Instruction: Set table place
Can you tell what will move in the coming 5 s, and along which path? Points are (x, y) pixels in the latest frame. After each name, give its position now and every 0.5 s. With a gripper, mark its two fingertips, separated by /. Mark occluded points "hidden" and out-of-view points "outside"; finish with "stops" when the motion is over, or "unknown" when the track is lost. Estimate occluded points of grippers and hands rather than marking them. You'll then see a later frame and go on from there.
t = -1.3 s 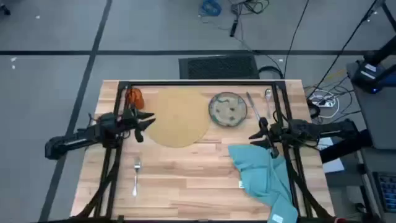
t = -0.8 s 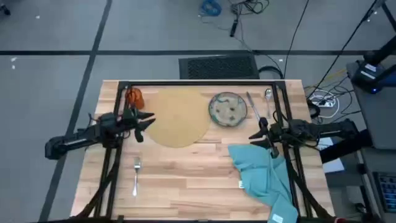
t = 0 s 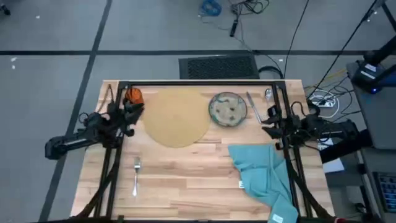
round tan placemat: (177, 116) (177, 116) (177, 116) (177, 116) (177, 116) (177, 116) (177, 116) (180, 127) (183, 138) (191, 159) (197, 170)
left gripper: (144, 103)/(145, 108) (159, 98)/(160, 102) (174, 92)/(176, 96) (187, 89)/(189, 94) (192, 99)/(192, 105) (186, 138)/(184, 144) (187, 142)/(184, 147) (187, 151)/(185, 155) (187, 160)/(186, 164) (194, 182)/(192, 186) (201, 193)/(200, 196)
right gripper: (262, 128)/(261, 122) (250, 115)/(250, 109) (237, 102)/(239, 97) (230, 94)/(233, 88) (243, 104)/(246, 97) (243, 104)/(246, 97) (242, 104)/(244, 97) (242, 104)/(245, 97) (243, 104)/(245, 97) (243, 106)/(246, 99) (246, 109)/(249, 101)

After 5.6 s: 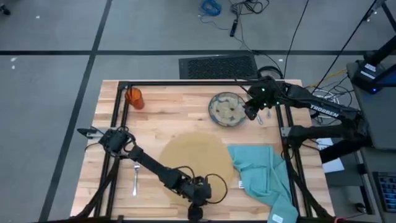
left gripper: (201, 191)/(199, 195) (205, 188)/(203, 192) (207, 189)/(204, 193) (203, 130)/(202, 136) (202, 95)/(194, 99) (203, 89)/(189, 95) (203, 94)/(188, 102) (204, 98)/(188, 106) (208, 103)/(192, 113) (210, 111)/(195, 121) (212, 117)/(200, 128)

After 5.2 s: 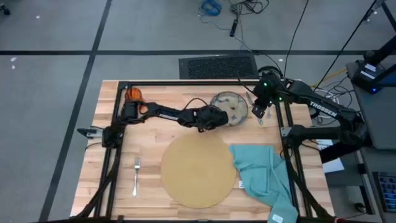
blue patterned plate: (229, 109) (229, 107) (230, 106) (238, 107) (244, 117) (219, 134) (199, 160) (197, 180) (198, 183) (198, 177) (198, 174)
left gripper: (213, 118)/(202, 129) (214, 117)/(207, 127) (216, 115)/(212, 120) (224, 113)/(222, 118) (230, 115)/(228, 119) (209, 126)/(206, 131) (188, 148)/(185, 152) (185, 166)/(182, 169) (184, 169)/(181, 172) (183, 164)/(180, 167) (184, 161)/(181, 165)

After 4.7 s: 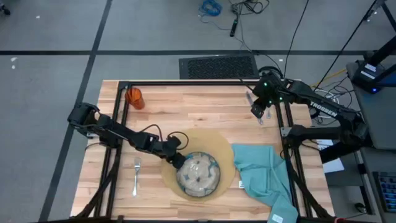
left gripper: (184, 162)/(181, 165) (184, 161)/(181, 165) (184, 159)/(180, 163) (186, 157)/(185, 162) (187, 155)/(189, 160) (186, 152)/(189, 159) (185, 163)/(183, 167) (185, 166)/(183, 170) (186, 168)/(184, 172) (189, 167)/(186, 171) (190, 164)/(187, 168)
right gripper: (252, 108)/(255, 100) (252, 108)/(255, 100) (252, 108)/(255, 100) (240, 123)/(241, 118) (226, 140)/(226, 136) (225, 157)/(225, 153) (225, 168)/(226, 165) (223, 170)/(223, 167) stops

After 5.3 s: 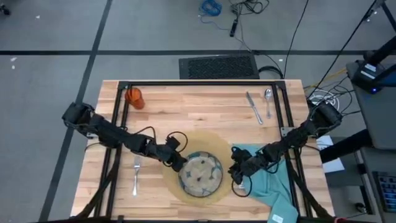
blue patterned plate: (200, 174) (200, 172) (199, 171) (201, 167) (203, 163) (204, 163) (203, 168) (200, 171) stops
left gripper: (189, 161)/(186, 165) (189, 159)/(186, 164) (188, 157)/(185, 162) (190, 154)/(186, 158) (191, 150)/(188, 154) (192, 149)/(189, 154) (191, 154)/(188, 158) (190, 156)/(187, 160) stops

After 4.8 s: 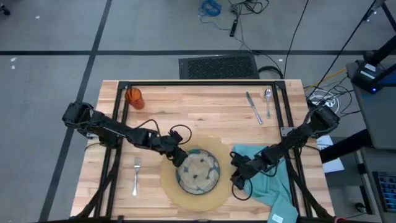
left gripper: (188, 157)/(185, 161) (190, 151)/(186, 157) (187, 140)/(186, 145) (183, 135)/(185, 141) (176, 125)/(177, 131) (165, 108)/(165, 113) (167, 112)/(167, 116) (161, 137)/(162, 140) (170, 148)/(172, 153) (188, 144)/(189, 151) (200, 140)/(201, 147)
right gripper: (233, 175)/(233, 172) (233, 175)/(233, 172) (228, 169)/(228, 165) (222, 145)/(223, 140) (216, 128)/(218, 123) (209, 121)/(210, 116) (217, 132)/(218, 127) (220, 135)/(220, 129) (236, 155)/(234, 150) (250, 184)/(247, 179) (259, 204)/(255, 199)

